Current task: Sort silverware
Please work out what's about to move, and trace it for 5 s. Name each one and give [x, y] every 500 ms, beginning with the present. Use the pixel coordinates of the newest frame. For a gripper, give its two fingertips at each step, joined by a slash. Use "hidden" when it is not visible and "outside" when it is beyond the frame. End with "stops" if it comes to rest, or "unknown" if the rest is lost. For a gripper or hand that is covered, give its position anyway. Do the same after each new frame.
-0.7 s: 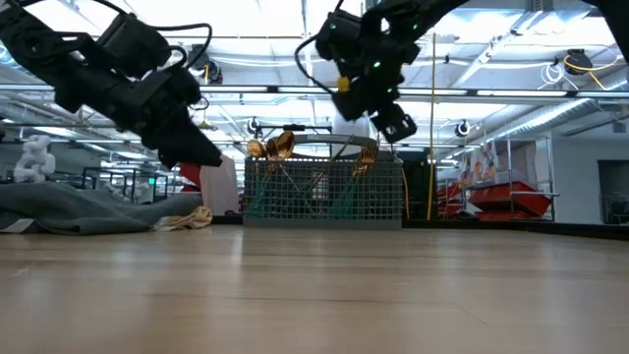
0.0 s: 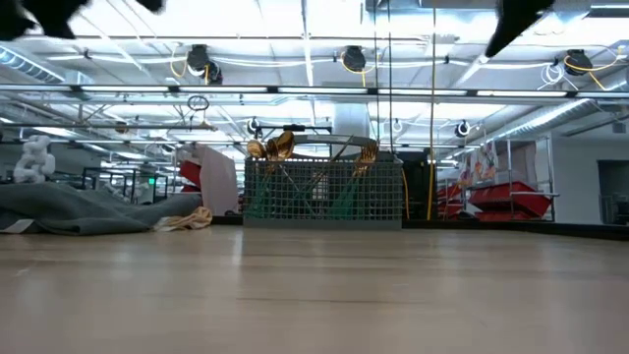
robot's left gripper: outside outside [128, 18]/[105, 3] [123, 32]/[97, 18] [142, 75]/[123, 64] [153, 89]/[138, 80] [163, 99]/[153, 89] [167, 106]/[162, 98] [165, 95]/[158, 89] [162, 93]/[153, 85] [162, 92]/[153, 85]
robot's right gripper: [484, 57]/[483, 56] [477, 45]/[476, 55] [497, 51]/[479, 65] [532, 38]/[507, 52] [543, 56]/[516, 68] [538, 73]/[511, 83] stops

